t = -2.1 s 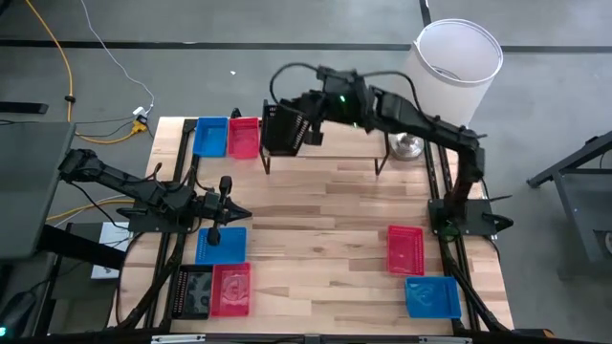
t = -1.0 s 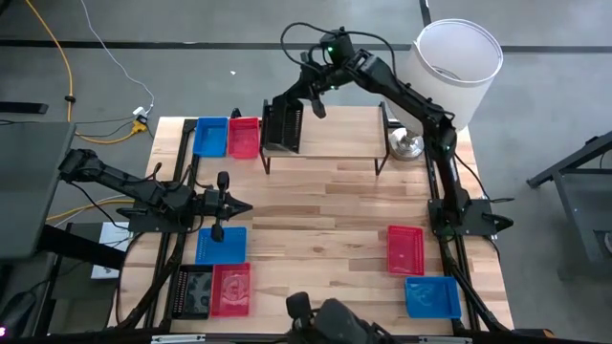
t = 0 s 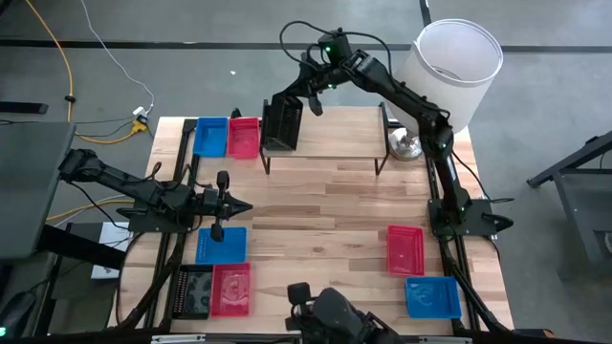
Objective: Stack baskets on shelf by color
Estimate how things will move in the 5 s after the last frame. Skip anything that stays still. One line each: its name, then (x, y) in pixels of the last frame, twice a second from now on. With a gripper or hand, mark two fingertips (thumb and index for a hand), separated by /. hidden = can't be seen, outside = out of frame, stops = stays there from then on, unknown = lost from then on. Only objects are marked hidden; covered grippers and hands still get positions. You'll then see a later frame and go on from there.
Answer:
human hand: outside outside outside (357, 341)/(361, 333) (344, 340)/(341, 329) (344, 339)/(339, 326) (344, 337)/(337, 322) outside outside outside outside
robot's left gripper: (252, 207)/(252, 207) (252, 207)/(252, 207) (252, 207)/(252, 207) (252, 208)/(252, 208) (252, 207)/(252, 207) (253, 206)/(253, 206) (253, 206)/(253, 206) (253, 208)/(253, 208) (253, 206)/(253, 206) (252, 204)/(252, 205) (244, 221)/(242, 233)
robot's right gripper: (285, 95)/(285, 95) (284, 97)/(284, 96) (291, 93)/(292, 86) (312, 125)/(312, 122) (310, 123)/(310, 123) (301, 113)/(301, 113) (304, 111)/(304, 111) (328, 153)/(328, 153) (338, 171)/(338, 171) (340, 205)/(340, 205) (335, 213)/(335, 213)

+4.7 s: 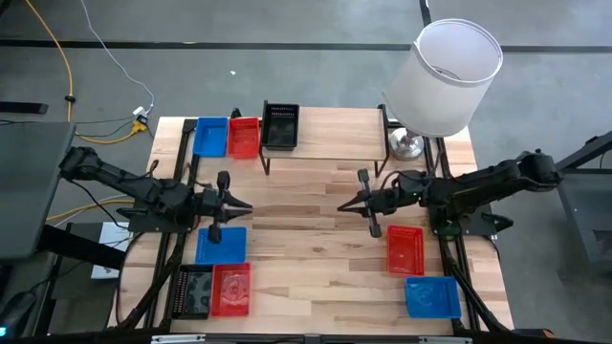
black plastic basket: (192, 291) (192, 291) (192, 291) (192, 291) (192, 291) (192, 291) (193, 294) (195, 297) (226, 240) (257, 183) (272, 147)
robot's left gripper: (253, 209)/(252, 213) (221, 235)/(220, 248) (194, 261)/(194, 274) (192, 261)/(192, 275) (186, 258)/(186, 271) (189, 258)/(189, 270) (187, 267)/(187, 268) (186, 271)/(186, 271) (211, 225)/(211, 225) (247, 158)/(247, 158) (263, 109)/(263, 109)
robot's right gripper: (338, 210)/(338, 210) (334, 213)/(334, 213) (335, 214)/(335, 214) (335, 216)/(335, 216) (337, 225)/(337, 225) stops

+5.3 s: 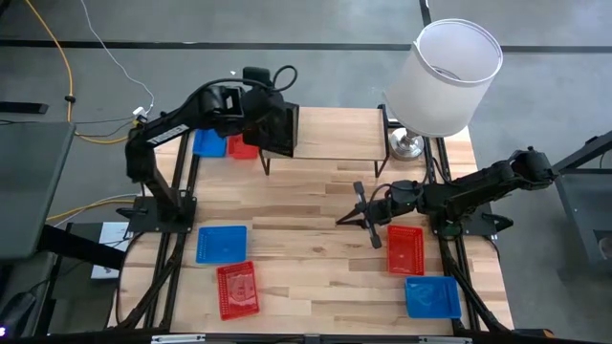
robot's left gripper: (267, 100)/(267, 100) (264, 97)/(264, 97) (265, 99)/(265, 99) (267, 101)/(267, 101) (271, 103)/(271, 103) (273, 103)/(272, 107) (273, 101)/(272, 109) (287, 132)/(287, 133) (299, 181)/(299, 181) (286, 173)/(286, 173) (284, 164)/(284, 164)

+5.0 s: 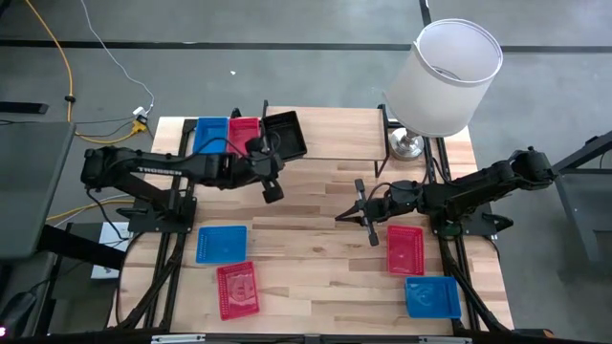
robot's left gripper: (284, 164)/(284, 164) (277, 154)/(277, 154) (271, 150)/(271, 150) (267, 168)/(267, 168) (263, 193)/(263, 193) stops
robot's right gripper: (336, 220)/(336, 220) (336, 220)/(336, 220) (336, 220)/(336, 220) (336, 220)/(336, 220) (336, 220)/(336, 220) (348, 233)/(348, 233) (390, 233)/(393, 225) (398, 230)/(402, 218) (399, 230)/(401, 218) (403, 234)/(405, 222) (405, 235)/(406, 232)

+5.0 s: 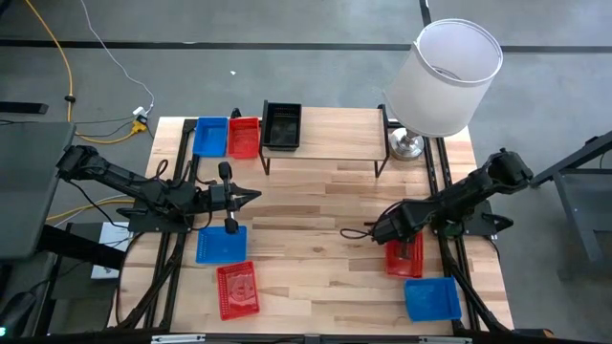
red plastic basket: (404, 253) (371, 235) (331, 189) (321, 156) (323, 144) (324, 140) (326, 136) (328, 133) (328, 132) (327, 131) (321, 131)
robot's right gripper: (405, 235)/(406, 232) (368, 223)/(368, 223) (326, 165)/(326, 165) (325, 129)/(325, 129) (328, 119)/(328, 119) (327, 116)/(327, 115) (326, 114)/(328, 106) (347, 117)/(348, 112) (357, 129)/(357, 129) (353, 127)/(353, 127) (340, 125)/(340, 125)

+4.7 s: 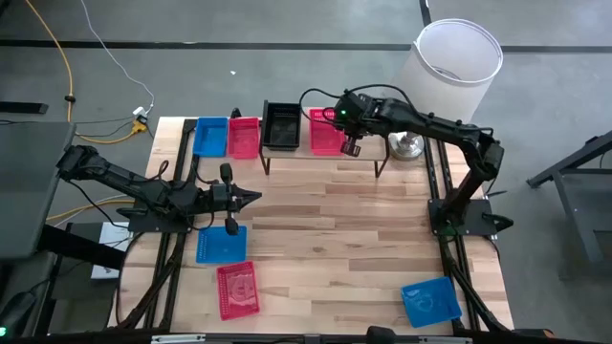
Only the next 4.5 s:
red plastic basket: (327, 131) (317, 131) stops
robot's left gripper: (262, 195)/(262, 195) (262, 195)/(262, 195) (262, 195)/(262, 195) (261, 197)/(261, 197) (262, 197)/(262, 197) (261, 215)/(261, 215) (268, 237)/(265, 249) (269, 241)/(266, 257) stops
robot's right gripper: (348, 127)/(348, 127) (334, 125)/(334, 125) (339, 125)/(339, 125) (355, 141)/(355, 141) (348, 201)/(348, 201) (341, 213)/(341, 213) stops

